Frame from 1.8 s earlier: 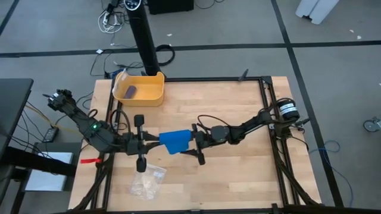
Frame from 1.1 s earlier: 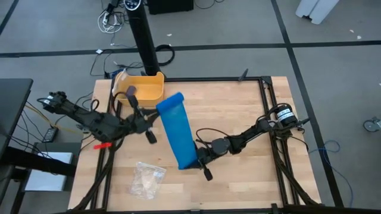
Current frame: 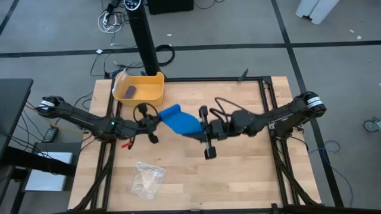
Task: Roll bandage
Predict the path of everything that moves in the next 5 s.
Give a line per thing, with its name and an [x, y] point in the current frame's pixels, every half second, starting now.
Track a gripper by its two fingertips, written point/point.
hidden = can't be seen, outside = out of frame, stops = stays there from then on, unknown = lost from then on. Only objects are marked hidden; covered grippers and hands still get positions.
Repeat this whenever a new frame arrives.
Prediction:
blue bandage: [180, 121] [181, 116] [184, 120] [182, 138] [180, 147] [180, 146] [180, 142] [181, 139] [181, 133] [185, 127] [183, 130]
robot's left gripper: [165, 116]/[165, 117] [172, 135]/[172, 136] [176, 150]/[176, 150] [176, 150]/[176, 150] [176, 150]/[176, 151] [173, 146]/[174, 147] [172, 141]/[172, 142] [174, 139]/[174, 140] [174, 140]/[174, 141] [174, 145]/[174, 146] [172, 149]/[172, 150]
robot's right gripper: [183, 134]/[183, 134] [178, 99]/[178, 99] [179, 89]/[179, 89] [180, 96]/[181, 94] [180, 100]/[181, 93] [192, 115]/[192, 106] [194, 138]/[191, 129] [182, 141]/[179, 131] [181, 119]/[181, 119] [192, 99]/[192, 99] [188, 110]/[188, 110]

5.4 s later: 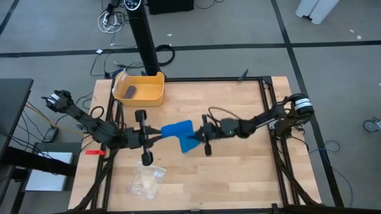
blue bandage: [182, 133] [182, 134] [182, 132] [186, 134] [188, 138] [188, 142] [187, 150] [187, 146] [187, 142] [185, 146] [182, 139]
robot's left gripper: [169, 133]/[169, 134] [168, 123]/[168, 124] [170, 127]/[170, 128] [178, 143]/[178, 144] [180, 151]/[180, 152] [178, 153]/[178, 154] [176, 157]/[176, 157] [177, 150]/[177, 151] [180, 146]/[180, 146] [180, 151]/[180, 152] [175, 142]/[174, 143]
robot's right gripper: [187, 137]/[187, 137] [193, 160]/[193, 160] [189, 146]/[189, 146] [187, 124]/[187, 124] [187, 128]/[188, 120] [191, 134]/[192, 127] [194, 136]/[196, 130] [196, 140]/[196, 130] [196, 147]/[196, 143] [195, 131]/[195, 129] [200, 143]/[200, 137]

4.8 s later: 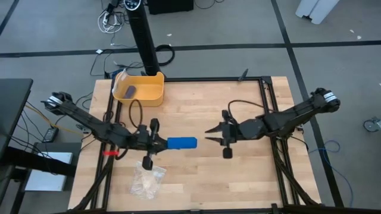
blue bandage: [182, 143] [183, 136] [183, 136] [183, 136] [183, 134] [183, 135] [183, 135] [185, 133] [186, 134] [187, 136] [187, 138]
robot's left gripper: [175, 145]/[175, 146] [175, 138]/[175, 139] [175, 139]/[175, 140] [175, 139]/[175, 140] [176, 136]/[175, 137] [175, 137]/[175, 138] [172, 138]/[172, 139] [176, 129]/[176, 130] [180, 134]/[180, 135] [178, 136]/[178, 137] [182, 142]/[182, 143]
robot's right gripper: [205, 138]/[205, 133] [193, 144]/[193, 136] [191, 140]/[191, 130] [193, 138]/[194, 127] [189, 139]/[188, 130] [184, 130]/[184, 130] [189, 128]/[189, 128] [190, 142]/[190, 142] [191, 143]/[191, 143] [192, 143]/[192, 143] [191, 138]/[191, 134]

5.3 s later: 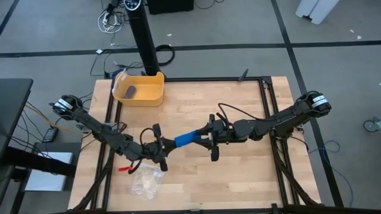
blue bandage: [188, 139] [189, 146] [189, 151] [187, 149] [186, 147] [186, 141] [188, 140] [188, 141] [187, 141] [187, 145] [189, 150]
robot's left gripper: [181, 143]/[181, 144] [183, 151]/[183, 152] [183, 152]/[183, 153] [178, 150]/[178, 151] [178, 149]/[178, 149] [179, 143]/[179, 144] [181, 140]/[181, 141] [181, 144]/[181, 145] [181, 145]/[181, 146] [182, 151]/[182, 152] [182, 158]/[182, 159]
robot's right gripper: [191, 139]/[191, 133] [192, 140]/[192, 134] [196, 142]/[196, 136] [203, 156]/[201, 148] [194, 157]/[192, 148] [190, 149]/[190, 148] [192, 151]/[192, 151] [190, 142]/[190, 141] stops

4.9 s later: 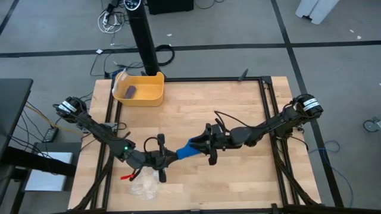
blue bandage: [189, 150] [190, 159] [188, 156] [187, 155] [187, 155] [189, 150] [189, 148] [190, 149] [190, 150] [190, 152] [190, 153]
robot's right gripper: [189, 143]/[189, 139] [189, 147]/[190, 143] [200, 148]/[199, 141] [207, 164]/[206, 156] [205, 157]/[203, 152] [205, 157]/[203, 151] [203, 154]/[202, 148] [205, 151]/[204, 148] stops

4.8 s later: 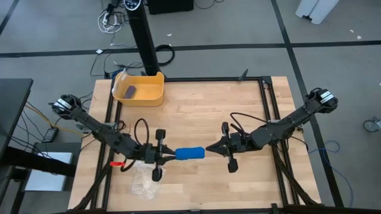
blue bandage: [190, 153] [191, 153] [191, 149] [192, 150] [193, 149] [192, 147] [190, 138] [189, 136] [189, 138] [191, 134] [191, 133]
robot's left gripper: [182, 155]/[182, 156] [184, 153]/[184, 154] [184, 150]/[184, 151] [185, 148]/[185, 149] [186, 145]/[186, 149] [185, 148]/[185, 149] [184, 140]/[184, 141] [183, 136]/[183, 140] [183, 139]/[183, 139] [184, 134]/[184, 134] [184, 134]/[184, 134]
robot's right gripper: [206, 149]/[206, 149] [203, 153]/[203, 153] [200, 148]/[200, 145] [200, 150]/[200, 150] [202, 152]/[202, 152] [201, 148]/[201, 148] [198, 136]/[199, 135] [198, 137]/[198, 137] [199, 139]/[199, 137] [202, 132]/[202, 130] [205, 138]/[205, 133]

